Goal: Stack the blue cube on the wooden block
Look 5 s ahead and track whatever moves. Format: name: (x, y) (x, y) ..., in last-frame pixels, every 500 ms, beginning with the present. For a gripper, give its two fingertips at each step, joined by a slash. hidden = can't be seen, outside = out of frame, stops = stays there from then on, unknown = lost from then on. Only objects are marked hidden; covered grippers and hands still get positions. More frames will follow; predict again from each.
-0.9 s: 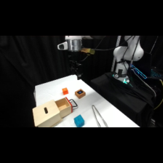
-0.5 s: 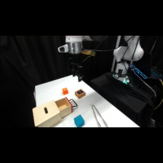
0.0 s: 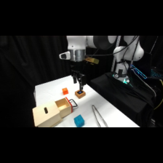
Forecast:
blue cube: (79, 121) (79, 121) (79, 121) (79, 121) (79, 121) (79, 121) (79, 120) (78, 119) (77, 118) (79, 111) (82, 101)
black robot gripper: (75, 83)/(81, 90) (77, 92)/(84, 101) (77, 99)/(83, 109) (76, 106)/(83, 117) (76, 112)/(82, 123) (76, 116)/(82, 125) (77, 117)/(82, 125) (77, 116)/(81, 123) (77, 116)/(80, 121) (79, 109)/(83, 114) (82, 99)/(85, 104)

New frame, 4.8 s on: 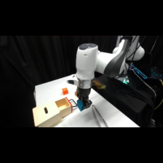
blue cube: (82, 104) (81, 95) (81, 90) (81, 85) (82, 86) (82, 88) (81, 89) stops
black robot gripper: (82, 103)/(85, 108) (81, 94)/(84, 98) (80, 89)/(83, 93) (80, 85)/(82, 88) (82, 86)/(84, 89) (81, 88)/(83, 91) (81, 89)/(83, 92) (80, 89)/(82, 92) (80, 87)/(82, 90) (79, 84)/(81, 88) (79, 82)/(81, 86)

